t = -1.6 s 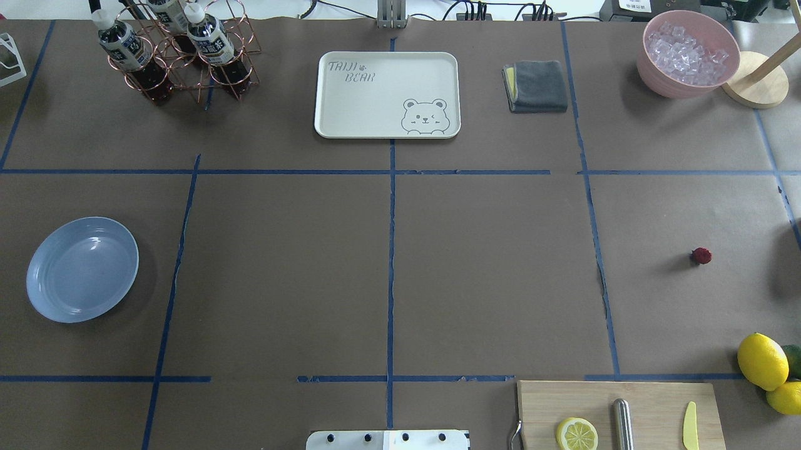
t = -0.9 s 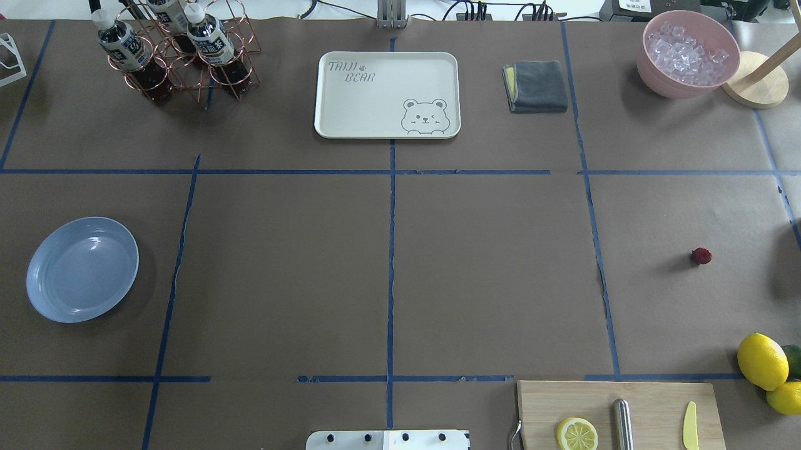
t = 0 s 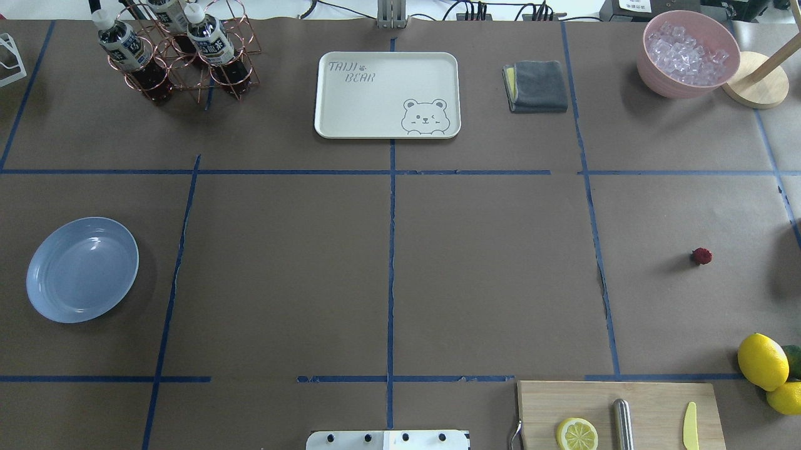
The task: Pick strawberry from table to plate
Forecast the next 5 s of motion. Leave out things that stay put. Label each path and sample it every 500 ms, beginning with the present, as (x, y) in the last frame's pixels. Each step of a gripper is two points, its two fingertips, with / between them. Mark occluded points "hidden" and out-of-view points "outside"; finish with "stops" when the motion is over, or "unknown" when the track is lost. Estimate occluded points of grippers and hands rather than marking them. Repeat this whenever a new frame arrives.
blue plate: (83, 269) (84, 269) (85, 270) (89, 270) (172, 259) (296, 250) (379, 269) (396, 269) stops
robot's left gripper: outside (37, 242)/(72, 252) (41, 252)/(73, 260) (60, 257)/(65, 258) (113, 238)/(115, 238) (261, 247)/(263, 246) (350, 274)/(353, 273) (351, 271)/(353, 271) (346, 271)/(349, 271) (338, 269)/(357, 265) (298, 260)/(337, 250)
robot's right gripper: outside outside outside outside outside outside outside outside outside outside (726, 225)/(770, 227)

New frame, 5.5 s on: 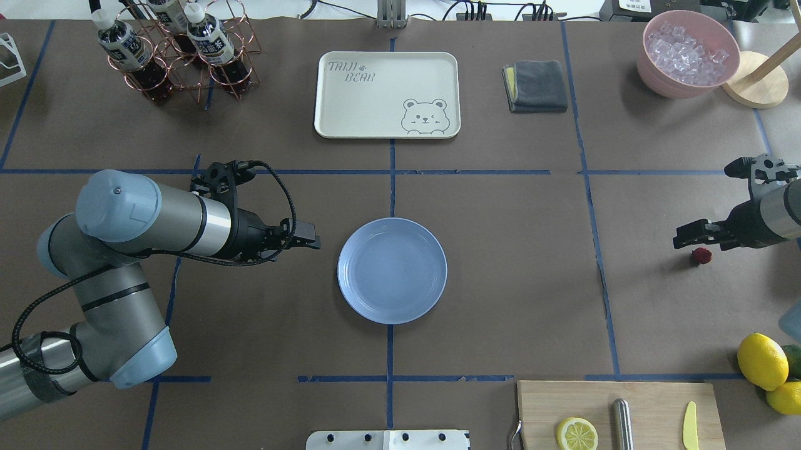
robot's left gripper: (278, 254)/(318, 243) (274, 250)/(313, 239) (273, 245)/(313, 233) (274, 241)/(314, 230) (274, 239)/(313, 227) (268, 238)/(308, 226) (252, 249)/(293, 239) stops
robot's right gripper: (677, 249)/(720, 251) (682, 258)/(724, 259) (692, 264)/(721, 265) (694, 262)/(709, 263) (634, 244)/(648, 247) (514, 242)/(529, 248) (404, 250)/(419, 257) (385, 258)/(399, 265) (388, 268)/(402, 275) (388, 270)/(402, 276) (381, 268)/(408, 280)

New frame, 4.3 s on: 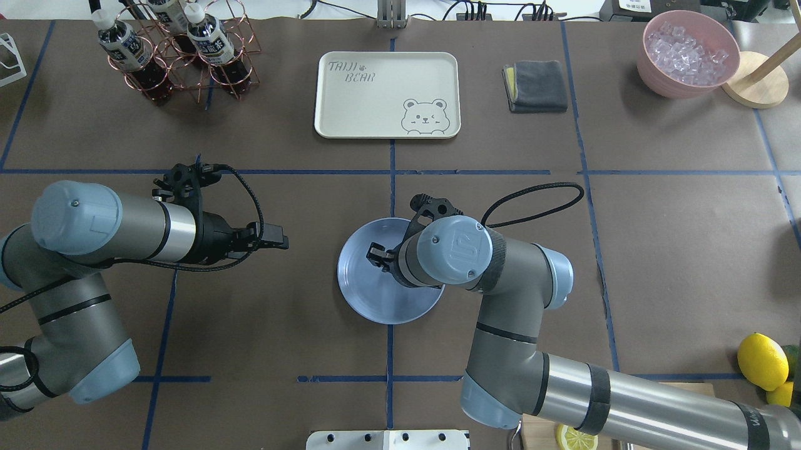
robot's left gripper: (248, 253)/(288, 243) (248, 252)/(289, 243) (248, 251)/(288, 241) (194, 238)/(235, 231) (79, 199)/(121, 208) outside outside outside outside outside outside
robot's right gripper: (388, 270)/(402, 276) (386, 270)/(405, 278) (376, 262)/(414, 278) (453, 238)/(499, 259) (637, 231)/(685, 236) outside outside outside stops

